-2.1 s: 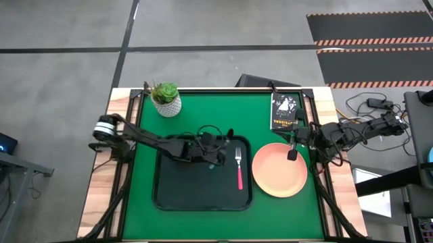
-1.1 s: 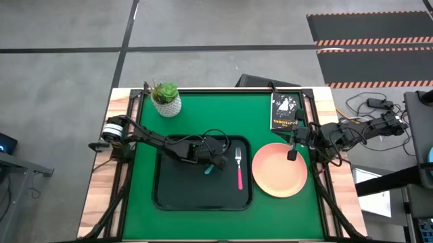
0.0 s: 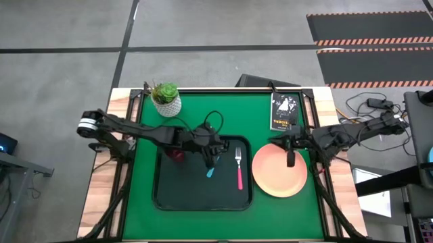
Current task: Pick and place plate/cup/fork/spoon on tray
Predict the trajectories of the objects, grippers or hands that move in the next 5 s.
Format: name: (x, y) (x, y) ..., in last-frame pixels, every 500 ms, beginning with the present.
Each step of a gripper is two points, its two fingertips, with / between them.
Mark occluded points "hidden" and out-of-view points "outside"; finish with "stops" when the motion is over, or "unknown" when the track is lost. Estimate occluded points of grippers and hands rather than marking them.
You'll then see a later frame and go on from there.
left gripper: (228, 149)/(225, 140) (228, 149)/(225, 140) (229, 148)/(226, 140) (226, 151)/(223, 143) (220, 158)/(217, 151) (217, 164)/(214, 157) (217, 170)/(216, 163) (218, 175)/(217, 168) (211, 165)/(210, 160) (203, 151)/(201, 148) (191, 139)/(189, 136)
right gripper: (267, 140)/(268, 138) (260, 150)/(261, 147) (255, 157)/(256, 154) (252, 156)/(252, 153) (247, 151)/(248, 148) (243, 147)/(244, 145) (241, 146)/(242, 144) (239, 145)/(240, 143) (230, 151)/(232, 146) (219, 159)/(223, 152) (208, 163)/(214, 154)

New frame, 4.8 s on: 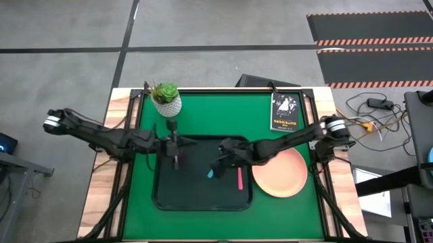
spoon with blue handle: (217, 159) (217, 159) (217, 159) (217, 159) (217, 159) (216, 159) (219, 160) (223, 168) stops
left gripper: (198, 143)/(196, 140) (186, 138)/(184, 136) (181, 138)/(180, 135) stops
right gripper: (212, 164)/(218, 155) (208, 165)/(216, 159) (208, 166)/(219, 163) (209, 165)/(219, 165) (211, 165)/(218, 165) (214, 165)/(217, 165) (218, 165)/(221, 165) (222, 173)/(225, 173) (225, 173)/(229, 173) (224, 173)/(230, 173) (222, 170)/(231, 171)

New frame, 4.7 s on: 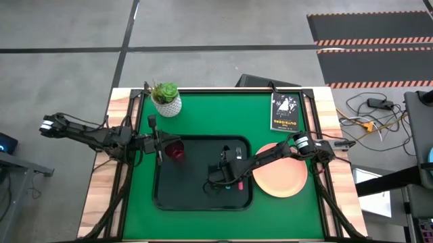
peach round plate: (279, 170) (279, 170) (279, 170) (279, 170) (279, 170) (281, 170) (280, 168) (278, 161) (251, 162) (218, 165) (201, 176)
right gripper: (223, 173)/(231, 173) (222, 169)/(231, 169) (241, 168)/(250, 171) (248, 172)/(257, 175) (251, 175)/(261, 176) (255, 174)/(260, 175) (255, 174)/(259, 174) (258, 172)/(262, 173) (242, 179)/(245, 178) (221, 188)/(223, 184) (211, 198)/(212, 194)

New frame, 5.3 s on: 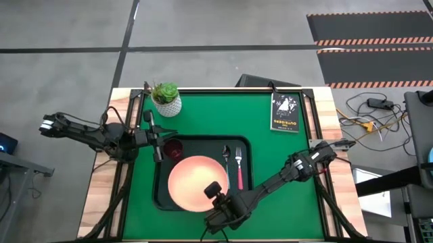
left gripper: (178, 134)/(177, 131) (178, 134)/(177, 131) (178, 134)/(177, 131) (179, 134)/(178, 131) (181, 134)/(180, 132) (182, 134)/(181, 132) (181, 134)/(181, 131) (172, 130)/(170, 127) (163, 127)/(162, 124) (166, 131)/(165, 129) (171, 134)/(171, 132)
right gripper: (210, 205)/(210, 200) (208, 201)/(207, 197) (210, 201)/(205, 196) (214, 198)/(206, 192) (215, 179)/(208, 172) (222, 159)/(220, 151) (238, 147)/(240, 141) (260, 142)/(261, 137) (279, 137)/(280, 133) (280, 140)/(281, 136) (274, 147)/(274, 144)

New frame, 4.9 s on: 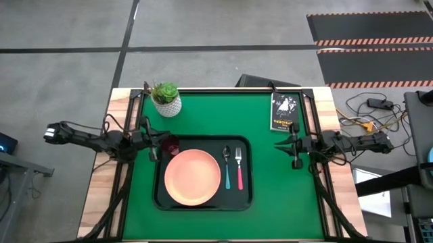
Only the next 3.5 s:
left gripper: (170, 134)/(170, 131) (176, 138)/(175, 136) (179, 140)/(178, 137) (180, 144)/(179, 140) stops

